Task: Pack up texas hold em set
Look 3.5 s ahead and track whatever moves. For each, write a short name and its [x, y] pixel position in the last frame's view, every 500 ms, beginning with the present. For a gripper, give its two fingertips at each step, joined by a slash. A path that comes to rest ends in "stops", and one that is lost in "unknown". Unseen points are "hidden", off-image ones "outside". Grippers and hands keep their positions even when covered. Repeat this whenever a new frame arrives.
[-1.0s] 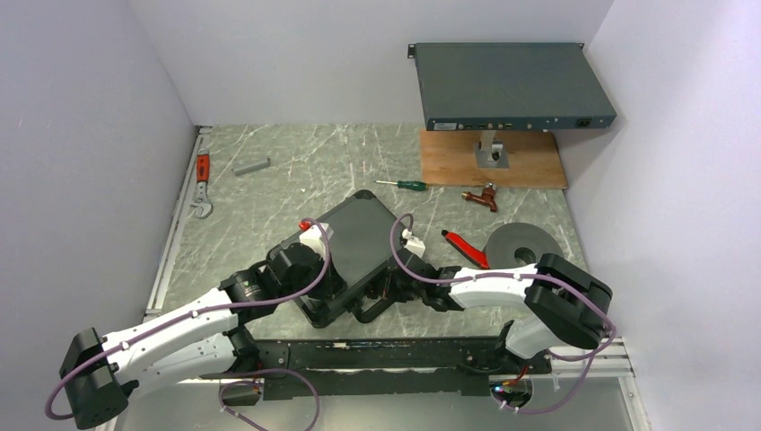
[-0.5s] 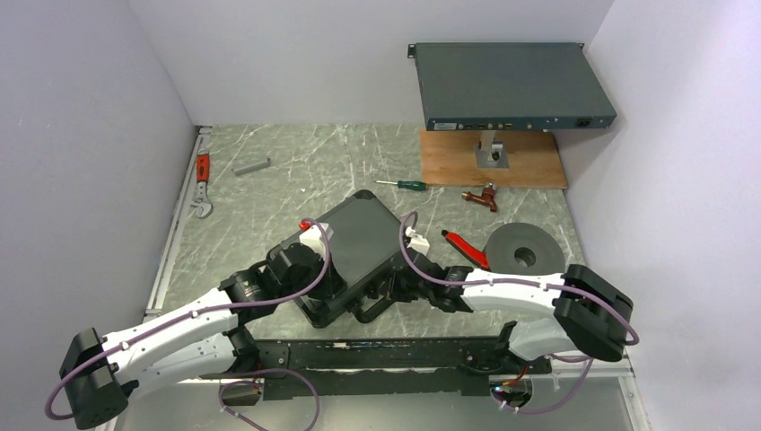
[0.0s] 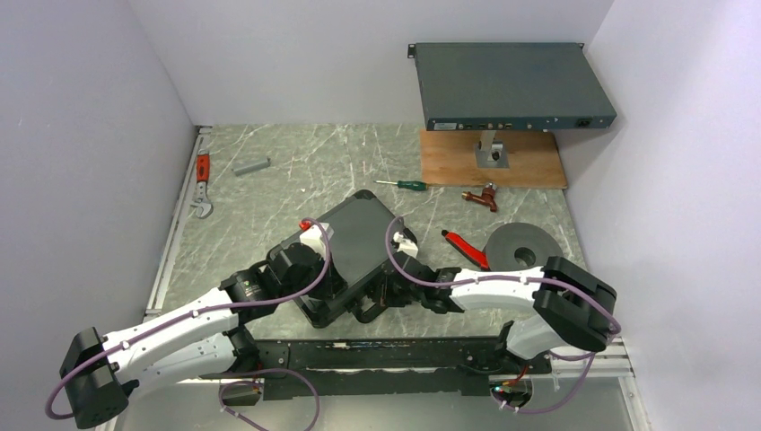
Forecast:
robot's left gripper: [345, 286]/[345, 286] [345, 286]/[345, 286] [332, 287]/[338, 288] [311, 268]/[323, 271] [269, 241]/[297, 248] [228, 223]/[270, 226] [241, 237]/[279, 240] [248, 228]/[285, 233]
robot's right gripper: [373, 299]/[374, 299] [371, 298]/[372, 298] [382, 287]/[382, 287] [402, 269]/[406, 269] [406, 257]/[436, 249] [424, 250]/[459, 244] [427, 241]/[464, 240] [430, 232]/[467, 236]

